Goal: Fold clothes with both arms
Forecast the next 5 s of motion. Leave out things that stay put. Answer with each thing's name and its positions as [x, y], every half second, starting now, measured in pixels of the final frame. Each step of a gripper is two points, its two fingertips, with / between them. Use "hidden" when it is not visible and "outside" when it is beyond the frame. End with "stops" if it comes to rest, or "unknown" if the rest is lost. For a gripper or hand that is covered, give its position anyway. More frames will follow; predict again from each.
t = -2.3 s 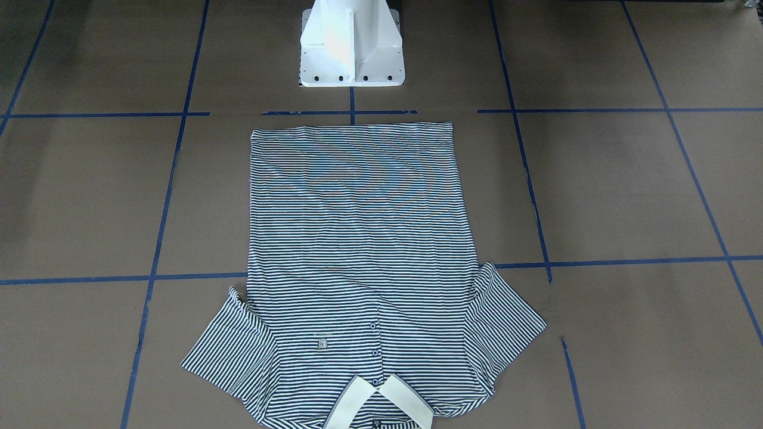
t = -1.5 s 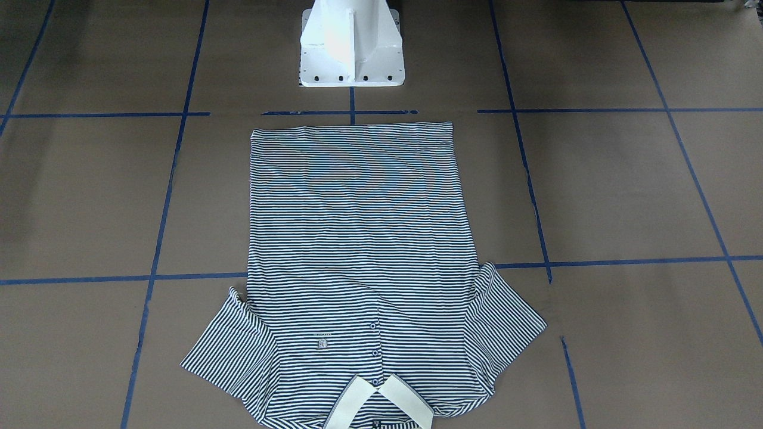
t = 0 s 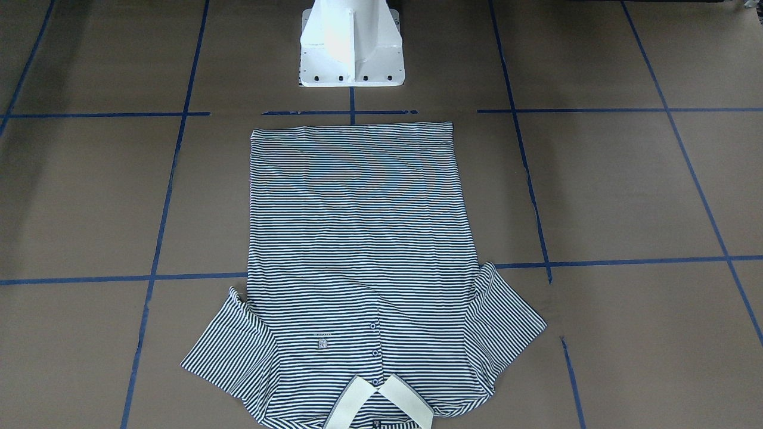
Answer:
robot's right gripper: outside outside [124, 320]/[71, 327] [174, 337]/[132, 342] [194, 350]/[158, 354] [203, 358]/[170, 362] [204, 357]/[175, 360] [202, 357]/[175, 360] [200, 357]/[177, 360] [198, 358]/[179, 360] [190, 362]/[190, 362]

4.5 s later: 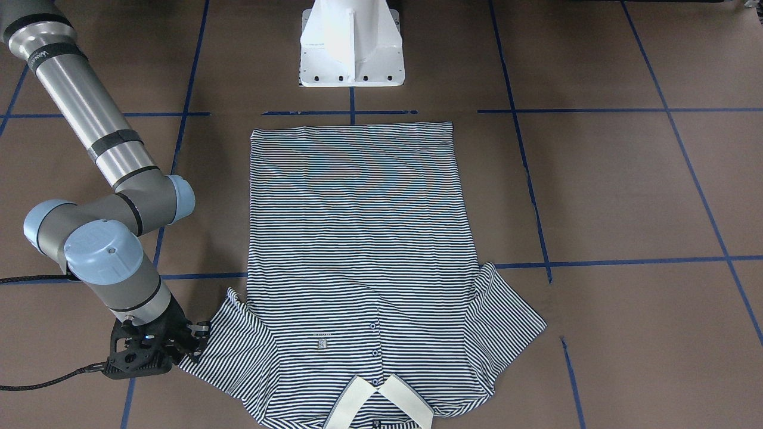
robot's left gripper: outside outside outside outside outside outside outside [745, 269]/[689, 243] [628, 308]/[585, 300] [570, 327]/[537, 327] [554, 329]/[525, 330]
robot's right gripper: [198, 358]/[179, 360] [190, 362]/[190, 362] [205, 355]/[204, 355] [277, 334]/[276, 334] [306, 336]/[306, 335] [330, 336]/[307, 331] [306, 358]/[247, 357] [162, 361]/[95, 372] [69, 353]/outside [61, 351]/outside [61, 351]/outside

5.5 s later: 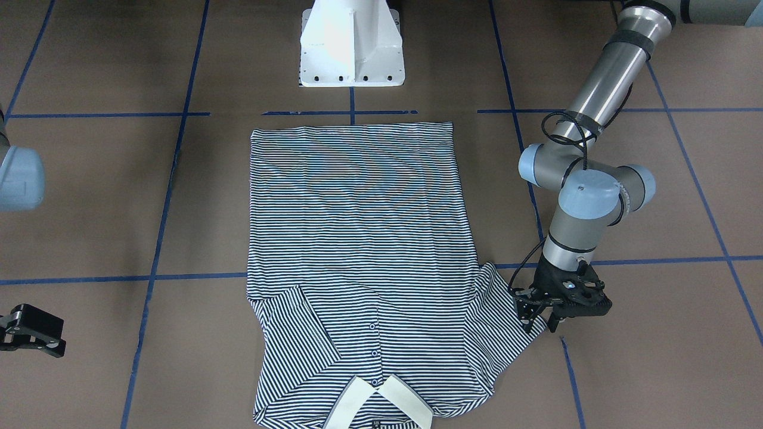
robot's left gripper: [549, 330]/[525, 330] [536, 330]/[530, 330] [510, 330]/[509, 330] [452, 326]/[450, 326] [438, 327]/[429, 328] [444, 299]/[398, 297] [467, 232]/[420, 225] [472, 158]/[432, 151] [456, 130]/[430, 130] [456, 131]/[435, 132] [456, 132]/[437, 133]
robot's right gripper: [61, 351]/outside [60, 350]/outside [59, 348]/outside [59, 346]/outside [62, 344]/outside [109, 311]/[46, 325] [213, 220]/[165, 221] [261, 141]/[221, 141] [268, 130]/[229, 131] stops

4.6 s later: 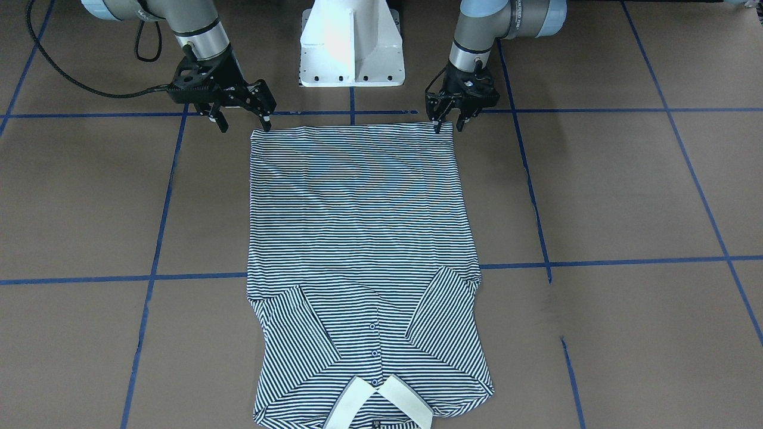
striped polo shirt: [366, 278] [366, 278] [366, 278] [366, 278] [366, 278] [366, 278] [366, 278] [366, 278] [363, 258] [356, 213] [351, 178]
robot's left gripper: [456, 131]/[436, 133] [456, 132]/[437, 133] [447, 131]/[442, 131] [442, 128]/[442, 128] [439, 127]/[439, 127] [438, 126]/[438, 126] [437, 125]/[436, 125] [437, 125]/[436, 125] [436, 122]/[435, 122] [442, 54]/[441, 53] [455, 30]/[454, 30]
robot's right gripper: [268, 130]/[229, 131] [268, 130]/[228, 131] [268, 131]/[228, 131] [271, 131]/[233, 130] [270, 139]/[242, 137] [271, 139]/[246, 137] [269, 137]/[245, 135] [265, 137]/[248, 135] [260, 134]/[259, 134] [237, 78]/[236, 78] [222, 36]/[221, 36]

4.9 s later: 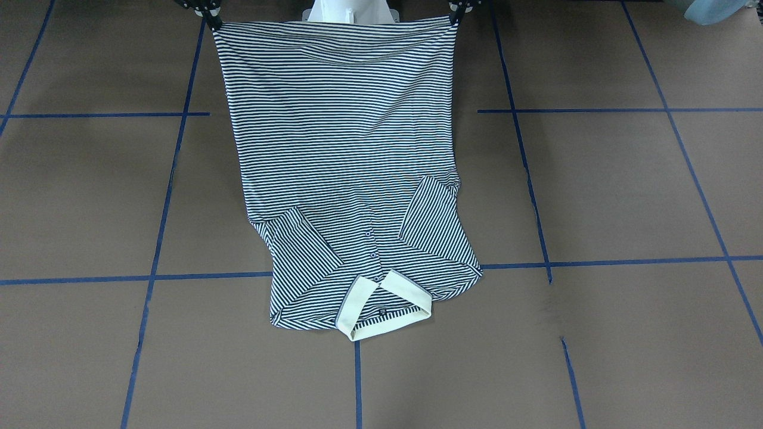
striped polo shirt: [351, 173] [355, 212] [359, 226] [363, 241] [366, 253] stops
robot's left gripper: [454, 25]/[453, 25] [479, 96]/[478, 96] [495, 179]/[494, 179] [493, 242]/[492, 242] [493, 273]/[492, 273] [508, 270]/[483, 270] [534, 237]/[487, 231] [509, 195]/[468, 191] [474, 178]/[453, 178] [461, 171]/[443, 171] [457, 170]/[442, 171]
robot's right gripper: [219, 30]/[218, 30] [224, 110]/[223, 110] [225, 214]/[224, 214] [245, 296]/[244, 296] [257, 313]/[256, 312] [268, 313]/[243, 310] [231, 322]/[180, 324] [211, 320]/[161, 326] [209, 316]/[158, 322] [205, 310]/[154, 317] [204, 309]/[153, 315]

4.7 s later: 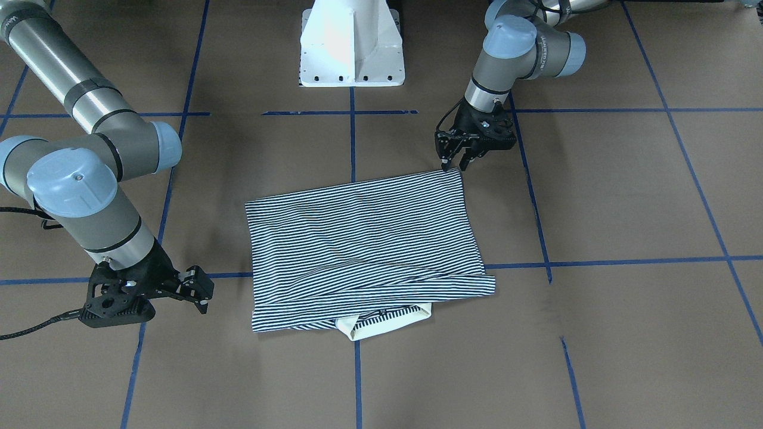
striped polo shirt: [366, 253] [366, 253] [366, 253] [366, 253] [366, 253] [370, 256] [398, 273] [442, 301] [456, 309] stops
robot's left gripper: [460, 170]/[443, 171] [456, 171]/[440, 171] [457, 173]/[441, 174] [457, 176]/[443, 176] [451, 177]/[450, 177] [479, 201]/[478, 201] [540, 279]/[539, 279] [574, 357]/[573, 357] [623, 372]/[590, 368] [646, 364]/[592, 355] [646, 363]/[592, 354]
robot's right gripper: [204, 310]/[153, 316] [203, 309]/[153, 315] [203, 309]/[152, 315] [203, 309]/[152, 315] [203, 309]/[152, 315] [203, 309]/[153, 315] [204, 309]/[154, 315] [208, 309]/[157, 315] [252, 315]/[203, 314] [342, 322]/[300, 313] [385, 324]/[347, 314]

